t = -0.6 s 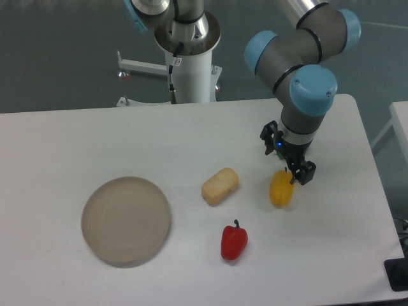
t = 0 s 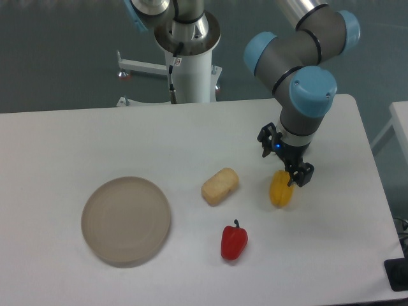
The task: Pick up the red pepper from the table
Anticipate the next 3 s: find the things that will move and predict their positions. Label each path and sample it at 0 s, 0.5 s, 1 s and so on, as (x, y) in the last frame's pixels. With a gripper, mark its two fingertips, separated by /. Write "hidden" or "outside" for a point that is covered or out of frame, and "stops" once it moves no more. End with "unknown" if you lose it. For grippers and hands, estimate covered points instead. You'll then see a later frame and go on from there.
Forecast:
red pepper: (234, 242) (234, 242) (234, 242) (234, 242) (234, 241) (248, 221) (265, 196)
gripper: (292, 181)/(268, 155) (282, 203)/(253, 181) (269, 234)/(236, 217) (255, 244)/(222, 228) (243, 247)/(225, 237) (241, 236)/(235, 233) (278, 180)/(273, 176)

